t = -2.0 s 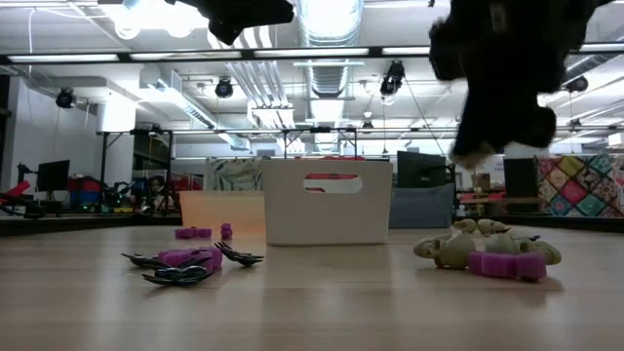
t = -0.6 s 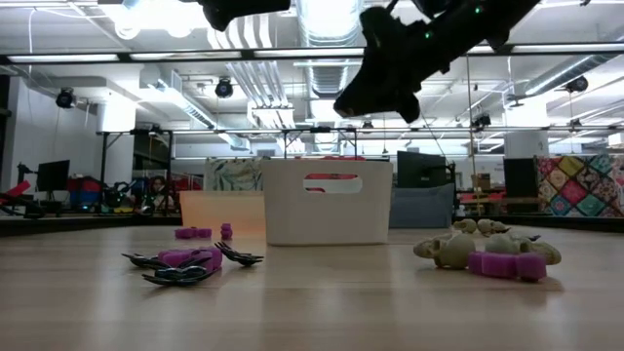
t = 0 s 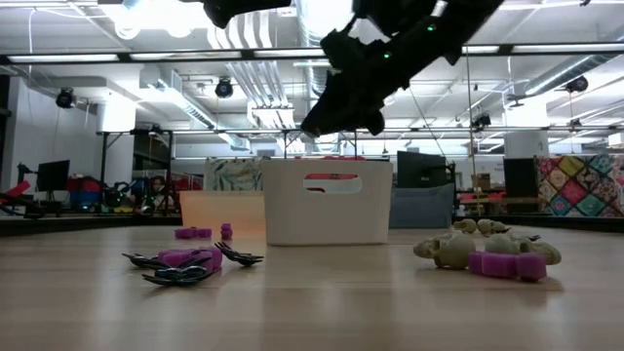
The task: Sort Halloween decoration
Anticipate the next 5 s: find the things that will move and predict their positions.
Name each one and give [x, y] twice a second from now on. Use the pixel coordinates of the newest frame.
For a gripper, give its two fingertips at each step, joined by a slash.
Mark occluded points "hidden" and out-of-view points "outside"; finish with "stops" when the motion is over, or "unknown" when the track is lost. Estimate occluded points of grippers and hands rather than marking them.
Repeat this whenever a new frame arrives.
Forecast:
robot's left gripper: [289, 1]/outside [281, 8]/[282, 5] [273, 3]/outside [274, 8]/[275, 5] [273, 17]/[273, 14] [278, 29]/[279, 26] [299, 11]/[300, 8] [333, 13]/[335, 9] [348, 12]/[350, 9] stops
robot's right gripper: [306, 129]/[311, 134] [307, 171]/[310, 171] [321, 189]/[321, 188] [321, 188]/[321, 187] [330, 131]/[331, 135] [396, 75]/[392, 83] [480, 102]/[476, 108] [522, 173]/[521, 176] [526, 188]/[530, 194] [523, 219]/[541, 226] [424, 158]/[441, 163]

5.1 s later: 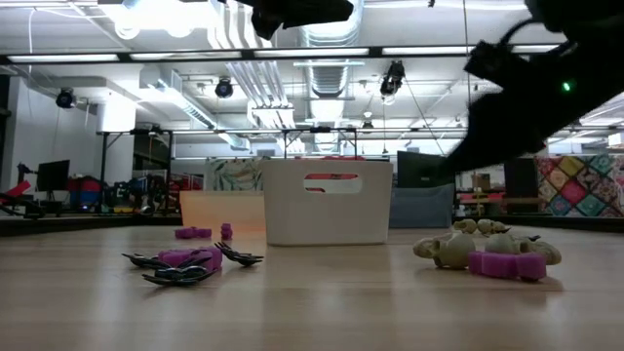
black plastic spider: [522, 240] [522, 240] [522, 240] [522, 240] [518, 238] [513, 234] [461, 164] [405, 124] [398, 169] [403, 189] hidden
robot's left gripper: [347, 16]/[349, 13] [347, 14]/[349, 11] [352, 24]/[354, 21] [352, 24]/[354, 21] [351, 25]/[353, 22] [351, 25]/[353, 22] [351, 21]/[353, 19] [337, 5]/[338, 2] [319, 15]/[321, 12] [317, 20]/[319, 17] [316, 22]/[317, 20]
robot's right gripper: [440, 176]/[451, 168] [455, 197]/[466, 198] [528, 232]/[512, 218] [526, 252]/[520, 245] [518, 251]/[516, 249] [512, 244]/[511, 244] [453, 145]/[453, 145] [401, 121]/[401, 121] [396, 169]/[396, 169] [417, 194]/[417, 194] [397, 196]/[397, 196]

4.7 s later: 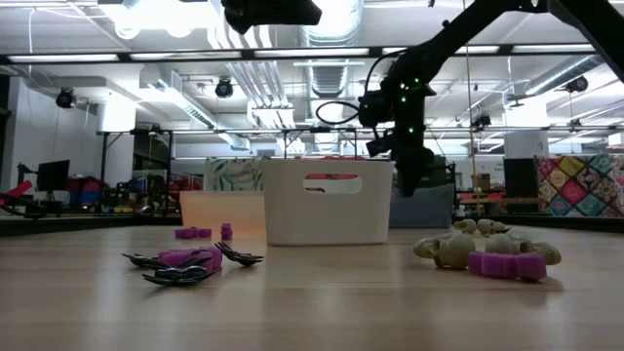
robot's left gripper: [317, 20]/[318, 17] [316, 23]/[317, 20] [301, 48]/[302, 46] [234, 117]/[233, 117] [172, 146]/[167, 146] [163, 180]/[158, 180] [179, 195]/[174, 196] [180, 215]/[175, 215] [186, 221]/[176, 224] [178, 232]/[166, 236] [185, 235]/[174, 238]
robot's right gripper: [408, 194]/[408, 194] [396, 196]/[396, 196] [389, 164]/[391, 165] [387, 110]/[388, 113] [409, 92]/[408, 95] [410, 72]/[407, 77] [407, 75]/[405, 79] [403, 81]/[402, 85] stops

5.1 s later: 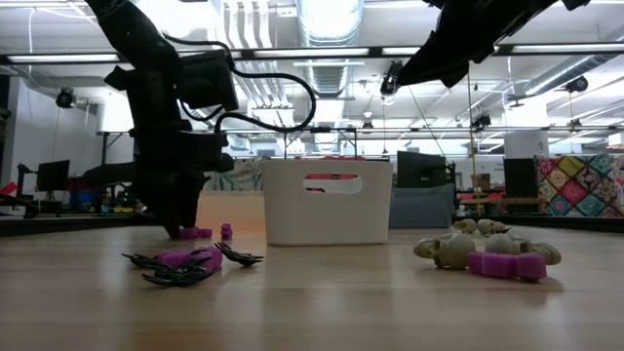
purple toy candy: [188, 233] [191, 233] [199, 208] [225, 150] [263, 125] [267, 156] [262, 189] hidden hidden hidden hidden
robot's left gripper: [189, 234]/[179, 238] [184, 240]/[183, 241] [180, 215]/[180, 215] [227, 147]/[227, 147] [260, 121]/[260, 121] [263, 160]/[263, 160] [247, 203]/[247, 203] [254, 210]/[254, 210] [256, 208]/[256, 210] [247, 187]/[247, 189] [272, 113]/[272, 112]
robot's right gripper: [401, 79]/[400, 82] [401, 78]/[400, 82] [401, 78]/[400, 82] [401, 78]/[399, 81] [401, 78]/[399, 81] [400, 79]/[398, 82] [400, 79]/[398, 82] [400, 79]/[398, 82] [401, 81]/[399, 83] [399, 79]/[398, 82] [414, 99]/[416, 104]

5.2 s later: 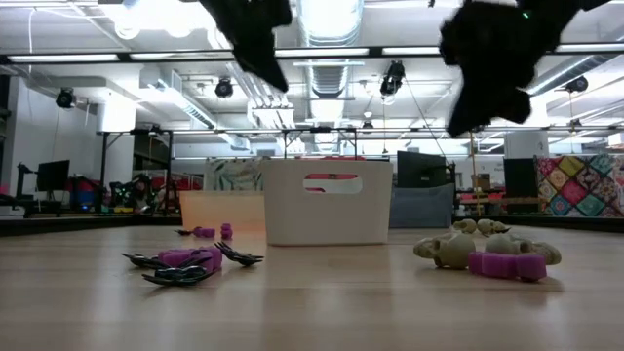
black plastic spider: [493, 236] [493, 236] [493, 236] [493, 236] [493, 236] [491, 235] [487, 233] [451, 178] [400, 128] [399, 149] [419, 184]
robot's left gripper: [285, 88]/[285, 86] [317, 24]/[315, 18] [307, 14]/[305, 6] [289, 17]/[287, 10] [292, 15]/[289, 8] [293, 14]/[290, 7] [293, 14]/[290, 7] [293, 14]/[290, 7] stops
robot's right gripper: [453, 134]/[456, 138] [490, 159]/[495, 162] [488, 168]/[483, 171] [490, 214]/[482, 213] [505, 237]/[498, 234] [497, 254]/[492, 251] [493, 251]/[492, 251] [463, 196]/[463, 196] [390, 114]/[390, 114] [399, 159]/[399, 159] [430, 178]/[430, 178]

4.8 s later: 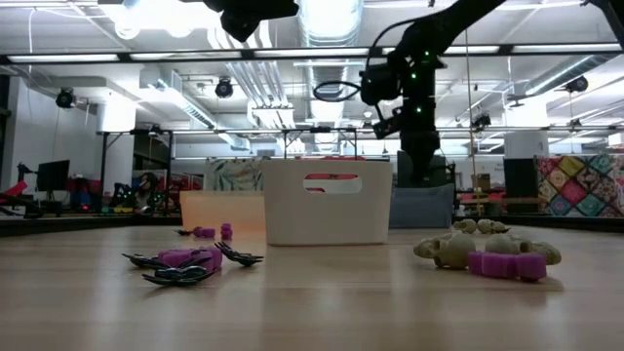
robot's left gripper: [295, 11]/[292, 3] [295, 10]/[292, 2] [288, 23]/[286, 15] [241, 78]/[240, 69] [150, 80]/[150, 66] [17, 115]/[16, 104] outside outside outside outside [8, 131]/[8, 131]
robot's right gripper: [422, 177]/[422, 177] [428, 181]/[428, 181] [425, 177]/[427, 176] [413, 137]/[414, 137] [398, 93]/[398, 94] [396, 89]/[395, 90] [398, 86]/[397, 87] [396, 85]/[395, 86] [395, 84]/[394, 85] [395, 84]/[394, 85] [404, 85]/[403, 86]

